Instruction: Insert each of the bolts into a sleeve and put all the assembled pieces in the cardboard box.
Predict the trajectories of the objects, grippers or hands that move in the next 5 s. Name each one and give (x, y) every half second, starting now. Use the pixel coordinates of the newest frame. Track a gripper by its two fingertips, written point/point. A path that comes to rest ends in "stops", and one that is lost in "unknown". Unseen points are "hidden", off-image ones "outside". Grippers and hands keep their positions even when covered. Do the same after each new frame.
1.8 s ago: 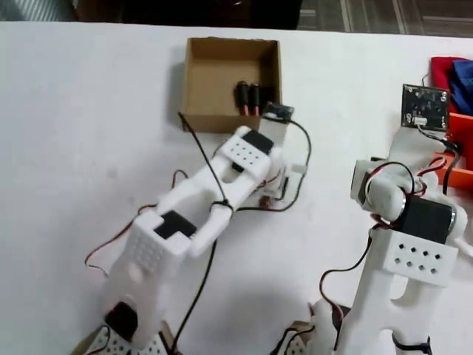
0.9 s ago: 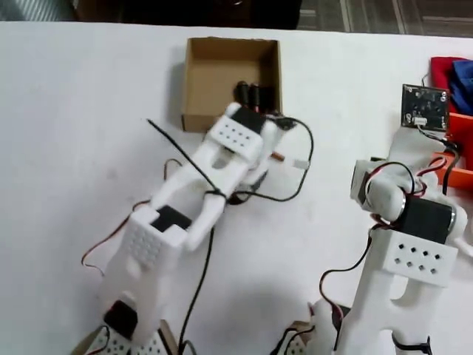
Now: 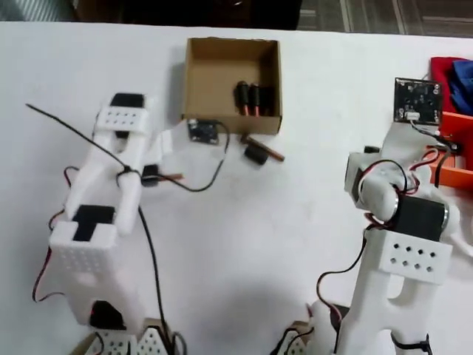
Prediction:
copper bolt: (158, 177) (153, 177) (153, 177) (153, 177) (153, 177) (153, 171) (154, 167) (154, 167) (151, 168) (146, 169) (143, 168)
left gripper: (148, 172)/(149, 183) (143, 170)/(145, 184) (124, 145)/(138, 155) (131, 165)/(147, 166) (138, 186)/(155, 177) (135, 180)/(156, 171) (134, 175)/(156, 163) (137, 175)/(156, 162) (138, 174)/(154, 164) (138, 171)/(151, 167) (136, 166)/(150, 167)

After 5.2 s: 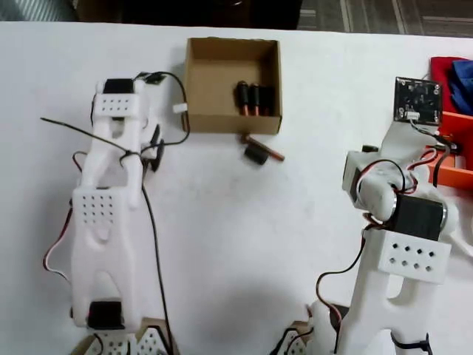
copper bolt: (141, 167) hidden hidden (129, 148) (121, 126) (161, 99) (228, 88) (254, 100) (255, 120) (256, 144) (258, 153)
black sleeve: (370, 156) (370, 156) (369, 156) (353, 154) (316, 152) (280, 153) (259, 155) (259, 156) stops
left gripper: (135, 164)/(150, 166) (134, 155)/(148, 158) (129, 144)/(143, 147) (122, 140)/(137, 141) (113, 124)/(130, 125) (152, 102)/(173, 103) (218, 91)/(240, 94) (244, 102)/(264, 107) (245, 122)/(264, 128) (245, 142)/(271, 157) (213, 101)/(261, 129)
right gripper: (362, 160)/(378, 161) (362, 160)/(378, 161) (360, 159)/(378, 161) (342, 156)/(362, 158) (306, 155)/(325, 153) (270, 156)/(290, 150) (250, 157)/(270, 150) (249, 158)/(269, 151) (248, 160)/(268, 153) stops

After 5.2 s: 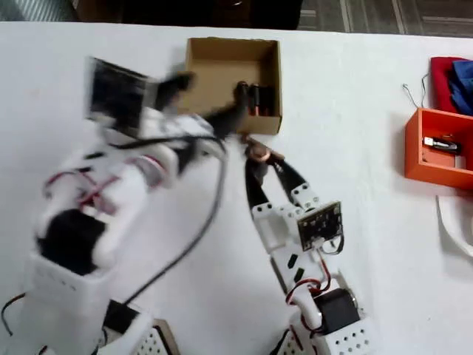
copper bolt: (258, 154) (293, 101) (260, 51) (238, 62) (230, 81) (228, 88) (228, 88) (228, 87) (228, 90) (228, 94) (228, 97)
black sleeve: (257, 159) (291, 108) (264, 54) hidden (228, 84) (228, 88) (228, 88) (228, 87) (228, 90) (228, 94) (228, 96)
left gripper: (191, 76)/(245, 101) (50, 137)/(92, 138) (78, 203)/(104, 203) (93, 222)/(111, 224) stops
right gripper: (248, 163)/(269, 157) (281, 111)/(302, 108) (250, 57)/(268, 60) (230, 66)/(247, 66) (222, 82)/(238, 82) (220, 89)/(236, 88) (220, 88)/(236, 88) (220, 88)/(236, 87) (220, 91)/(236, 90) (219, 95)/(236, 94) (220, 94)/(239, 93)

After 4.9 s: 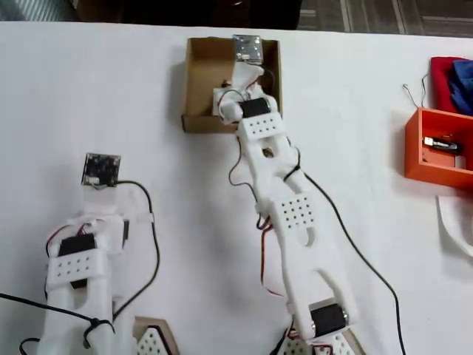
right gripper: (219, 97)/(237, 96) (227, 81)/(248, 82) (236, 69)/(258, 71) (248, 76)/(270, 75) (253, 101)/(273, 95) (253, 138)/(272, 127) (252, 160)/(270, 145) (250, 163)/(267, 146) stops

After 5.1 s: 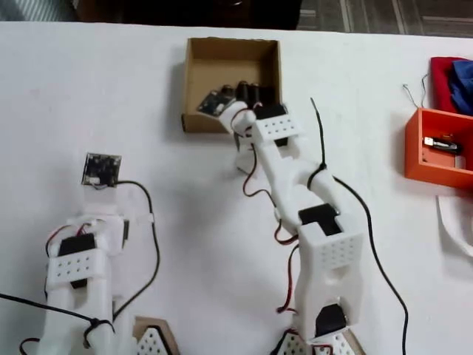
black sleeve: hidden hidden hidden hidden hidden hidden hidden hidden (351, 94) (401, 98) (416, 100)
left gripper: (95, 223)/(112, 225) (95, 223)/(112, 225) (95, 223)/(112, 225) (95, 223)/(112, 225) (95, 223)/(112, 225) (95, 223)/(112, 225) (95, 223)/(112, 225) (99, 214)/(117, 216) (135, 167)/(154, 170) (218, 130)/(239, 131) (241, 139)/(262, 134)
right gripper: (249, 163)/(265, 148) (249, 163)/(262, 149) (249, 163)/(259, 150) (250, 162)/(259, 149) (250, 159)/(259, 147) (253, 152)/(263, 140) (256, 144)/(266, 133) (273, 130)/(285, 121) (343, 98)/(360, 97) (393, 101)/(410, 103) (408, 103)/(425, 105)

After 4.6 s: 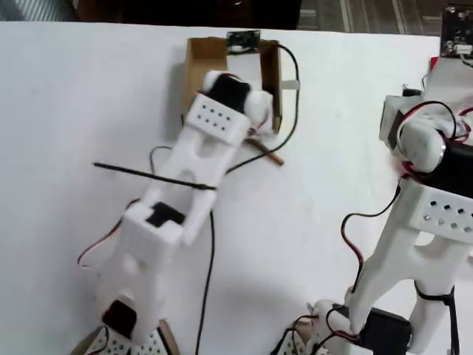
copper bolt: (264, 150) (264, 150) (264, 150) (256, 152) (248, 154) (241, 143) hidden (108, 70) (125, 166) (132, 204) (131, 204)
black sleeve: (411, 99) (418, 101) (415, 104) (415, 104) (415, 104) (415, 104) (415, 103) (410, 101) (398, 98) (393, 96) (393, 96)
left gripper: (235, 122)/(256, 123) (242, 143)/(263, 137) (245, 151)/(265, 143) (249, 149)/(261, 145) (241, 148)/(253, 146) (213, 107)/(227, 108) (145, 58)/(161, 60) (98, 83)/(116, 85) (118, 164)/(133, 165) (126, 192)/(141, 194) (125, 192)/(140, 194)
right gripper: (403, 102)/(420, 104) (409, 104)/(426, 106) (407, 107)/(424, 109) (407, 107)/(424, 109) (407, 107)/(424, 109) (407, 107)/(424, 109) (407, 106)/(424, 108) (402, 104)/(419, 107) (389, 101)/(407, 103) (384, 100)/(402, 101) (384, 100)/(402, 101)

